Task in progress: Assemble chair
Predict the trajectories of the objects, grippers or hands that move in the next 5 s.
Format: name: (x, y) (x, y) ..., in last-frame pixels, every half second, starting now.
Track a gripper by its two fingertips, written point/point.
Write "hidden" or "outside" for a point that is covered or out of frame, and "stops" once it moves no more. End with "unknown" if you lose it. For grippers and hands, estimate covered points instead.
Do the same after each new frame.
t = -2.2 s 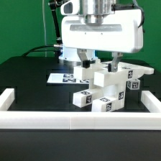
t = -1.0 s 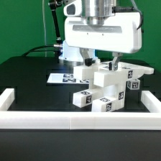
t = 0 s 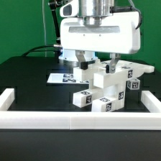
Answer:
gripper: (86, 69)/(108, 72) (92, 55)/(116, 56) (100, 48)/(123, 48) (106, 48)/(130, 48) (111, 49)/(135, 49) (124, 48)/(148, 47) (126, 49)/(150, 48) (131, 52)/(154, 51) (130, 53)/(153, 52) (132, 55)/(155, 54) (134, 58)/(156, 58)

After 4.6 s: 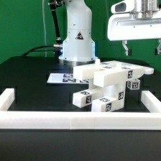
white chair assembly: (110, 84) (110, 84) (110, 84) (110, 84) (110, 84) (110, 84) (110, 83) (111, 83) (111, 83) (108, 85) (105, 87)
gripper: (132, 55)/(155, 54) (135, 59)/(157, 59) (134, 59)/(156, 59) (133, 60)/(155, 60) (131, 65)/(153, 65) (129, 72)/(150, 73) (128, 74)/(148, 76) (126, 80)/(147, 82) (126, 80)/(146, 82) (125, 75)/(147, 77) (118, 74)/(140, 76)

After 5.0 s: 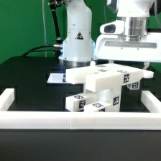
white tagged cube nut: (134, 84) (134, 84) (134, 84) (134, 84) (134, 84) (134, 84) (134, 84) hidden hidden hidden (127, 57)
gripper: (118, 74)/(140, 76) (120, 75)/(142, 76) (124, 75)/(145, 77) (126, 76)/(147, 77) (127, 80)/(147, 80) (125, 84)/(144, 85) (131, 84)/(139, 84) (130, 82)/(139, 83) (130, 65)/(139, 65) (129, 64)/(138, 64) (123, 58)/(132, 58)

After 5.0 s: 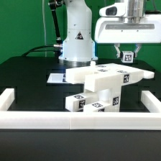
white tagged cube nut: (127, 57) (121, 53) (118, 50) (114, 49) (112, 49) (112, 51) (111, 53) (113, 57) (113, 58) (113, 60) (114, 60)
gripper: (123, 58)/(132, 58) (117, 56)/(126, 55) (113, 51)/(123, 51) (106, 51)/(116, 51) (104, 50)/(116, 50) (104, 52)/(115, 52) (104, 54)/(115, 54) (105, 59)/(116, 59) (106, 60)/(118, 60) (105, 61)/(117, 61) (107, 61)/(118, 61)

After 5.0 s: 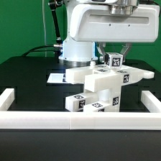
white tagged cube nut: (114, 60) (113, 63) (113, 63) (113, 63) (112, 63) (110, 64) (109, 64) stops
gripper: (107, 61)/(118, 61) (106, 64)/(117, 64) (105, 64)/(117, 64) (105, 64)/(117, 64) (105, 64)/(117, 64) (105, 64)/(117, 65) (107, 63)/(117, 65) (102, 62)/(123, 66) (98, 63)/(126, 66) (97, 64)/(125, 65) (97, 65)/(122, 64)

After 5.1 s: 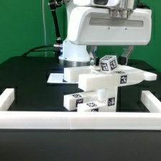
gripper: (97, 65)/(121, 64) (101, 65)/(115, 64) (104, 65)/(113, 64) (103, 66)/(114, 66) (103, 65)/(115, 66) (103, 65)/(114, 67) (102, 65)/(119, 67) (98, 65)/(126, 67) (98, 65)/(126, 66) (98, 66)/(120, 66) (99, 68)/(115, 66)

